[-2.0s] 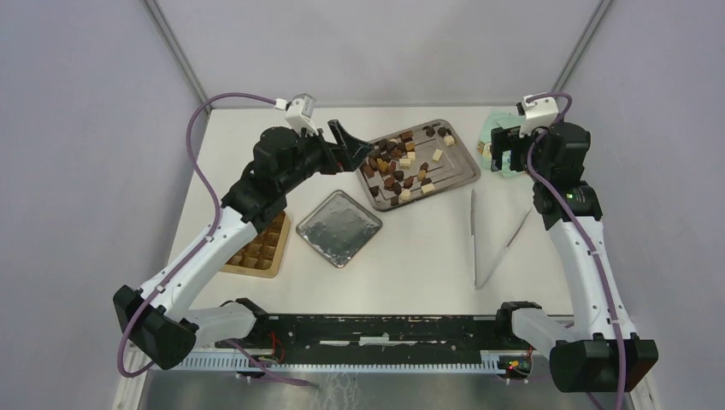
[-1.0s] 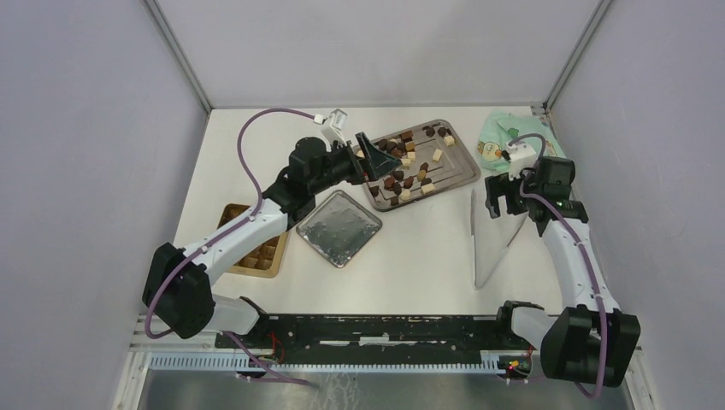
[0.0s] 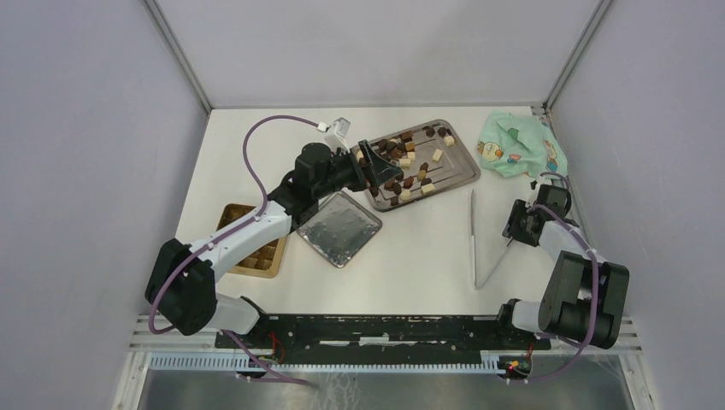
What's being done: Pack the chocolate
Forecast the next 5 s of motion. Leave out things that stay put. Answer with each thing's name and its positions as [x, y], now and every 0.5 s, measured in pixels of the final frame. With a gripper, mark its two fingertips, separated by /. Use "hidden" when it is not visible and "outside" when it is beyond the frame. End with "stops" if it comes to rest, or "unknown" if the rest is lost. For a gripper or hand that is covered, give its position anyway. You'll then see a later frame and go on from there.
metal tongs with white handle: [488, 241] [495, 249] [483, 221] [468, 181] [454, 170] [442, 161] [440, 163] [437, 163] [413, 162] [398, 158] [397, 152]
robot's left gripper: [380, 173]/[400, 170] [380, 172]/[400, 169] [392, 169]/[408, 172] [402, 150]/[414, 174] [434, 164]/[440, 197] [452, 176]/[453, 182] [452, 171]/[454, 186] [451, 174]/[451, 174] [429, 171]/[429, 171] [407, 158]/[407, 158] [407, 151]/[407, 151]
robot's right gripper: [504, 232]/[517, 237] [509, 233]/[510, 234] [499, 211]/[499, 211] [466, 139]/[466, 139] [443, 131]/[443, 131] [434, 135]/[434, 135] [431, 138]/[431, 138] [430, 141]/[430, 141] [429, 156]/[433, 136] [427, 201]/[427, 167] [411, 202]/[414, 172]

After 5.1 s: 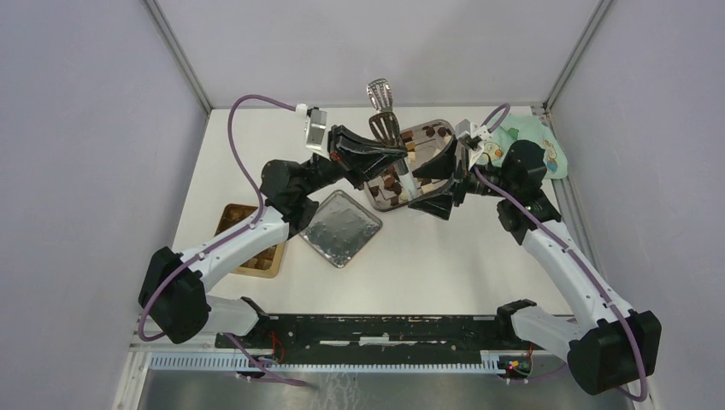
metal tongs with white handle: [397, 151] [399, 145] [402, 146] [403, 148] [407, 156] [410, 164] [414, 172] [417, 179] stops
robot's left gripper: [407, 150]/[407, 150] [405, 143]/[405, 143] [405, 144]/[405, 144] [407, 147]/[407, 147] [411, 152]/[411, 152] [414, 162]/[414, 162] [422, 174]/[422, 174] [429, 183]/[429, 183] [426, 188]/[426, 188] [426, 181]/[426, 182] [414, 165]/[421, 187]
robot's right gripper: [409, 202]/[412, 173] [401, 193]/[404, 168] [399, 193]/[397, 166] [399, 193]/[395, 167] [401, 199]/[398, 172] [403, 207]/[401, 178] [408, 214]/[407, 183] [410, 222]/[409, 189] [412, 226]/[411, 194] [412, 222]/[411, 201] [412, 216]/[410, 202]

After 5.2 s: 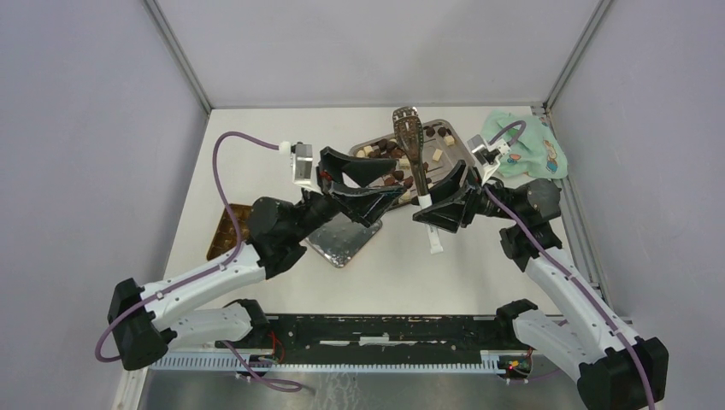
robot's left gripper: [396, 161]/[405, 185] [399, 170]/[418, 186] [404, 171]/[428, 176] [406, 167]/[426, 161] [414, 171]/[421, 168] [408, 174]/[413, 170] [404, 177]/[417, 167] [388, 185]/[411, 173] [357, 201]/[379, 199] [351, 206]/[375, 204] [352, 210]/[377, 208]
robot's right gripper: [413, 213]/[411, 199] [411, 200]/[416, 186] [416, 202]/[421, 188] [416, 202]/[422, 188] [417, 202]/[423, 189] [414, 203]/[422, 185] [413, 199]/[417, 190] [418, 191]/[420, 187] [424, 192]/[430, 182] [431, 191]/[437, 183] [440, 191]/[445, 185]

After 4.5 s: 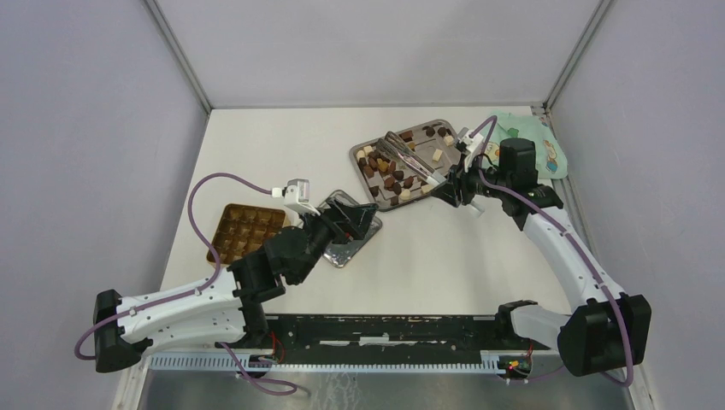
metal tongs with white handle: [429, 173] [434, 176] [438, 179] [443, 181] [442, 182] [441, 184] [442, 185] [446, 187] [450, 189] [455, 189] [460, 184]
gold compartment box: [250, 240] [250, 240] [250, 240] [250, 240] [252, 241] [253, 241] [260, 242] [279, 243] [297, 245] [309, 246] [309, 246]
square silver lid: [339, 228] [339, 228] [339, 228] [339, 228] [339, 228] [339, 228] [345, 230] [361, 238] [378, 246] [389, 251] [389, 251]
robot's left gripper: [351, 206]/[375, 204] [352, 211]/[376, 209] [350, 211]/[377, 209] [290, 212]/[313, 205] [276, 224]/[288, 222] [278, 232]/[288, 230] [287, 235]/[290, 234] [310, 233]/[313, 233] [333, 239]/[337, 238] [337, 230]/[349, 228] [313, 199]/[339, 193]
robot's right gripper: [431, 191]/[437, 183] [440, 191]/[445, 185] [444, 190]/[450, 183] [443, 197]/[450, 189] [440, 199]/[447, 192] [439, 199]/[446, 192] [440, 199]/[447, 192] [440, 200]/[447, 192] [446, 204]/[453, 196] [458, 202]/[466, 195] [464, 195]/[472, 188]

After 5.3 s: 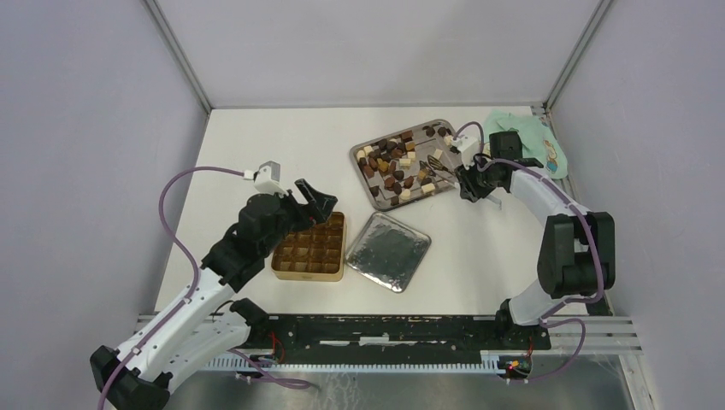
metal tongs with white handle: [463, 181] [463, 179] [464, 178] [462, 176] [457, 174] [427, 193] [395, 217] [390, 220] [388, 220] [387, 219] [398, 211]
dark chocolate piece: [424, 167] [425, 163] [426, 163] [425, 159] [417, 155] [377, 179] [341, 213] [337, 220] stops
robot's left gripper: [310, 205]/[334, 197] [310, 204]/[334, 196] [312, 203]/[335, 195] [306, 208]/[332, 198] [287, 215]/[315, 203] [270, 223]/[300, 211] [272, 230]/[300, 217] [273, 230]/[300, 216] [274, 230]/[301, 215] [276, 230]/[303, 216] [290, 220]/[314, 206]
robot's right gripper: [462, 195]/[469, 189] [462, 190]/[468, 184] [463, 190]/[471, 184] [465, 189]/[471, 184] [461, 186]/[467, 180] [427, 204]/[430, 195] [401, 232]/[402, 223] [396, 235]/[397, 226] [395, 231]/[396, 221] stops

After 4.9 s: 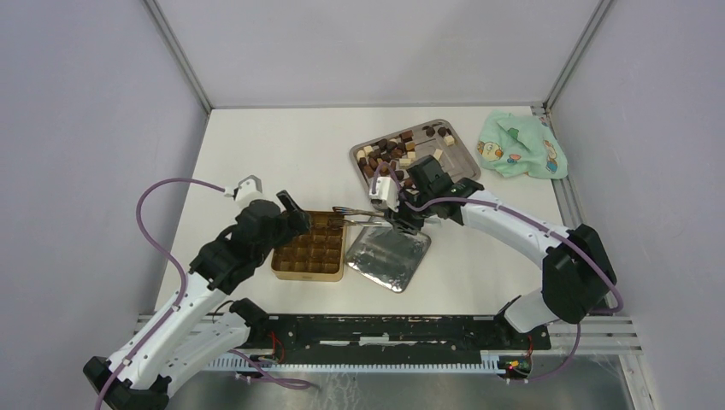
metal tongs with white handle: [387, 219] [428, 189] [475, 185] [476, 181] [477, 180] [474, 176] [470, 172] [469, 172] [468, 174] stops
robot's left gripper: [281, 227]/[307, 214] [310, 198]/[330, 189] [336, 199]/[356, 192] [340, 199]/[360, 191] [331, 198]/[351, 190] stops
robot's right gripper: [393, 230]/[395, 219] [428, 204]/[432, 195] [477, 197]/[483, 191] [480, 192]/[486, 186] [482, 192]/[488, 187] [480, 187]/[487, 181] [475, 182]/[482, 176] [471, 181]/[478, 175] [471, 177]/[476, 171] [472, 184]/[477, 178] [466, 188]/[471, 182]

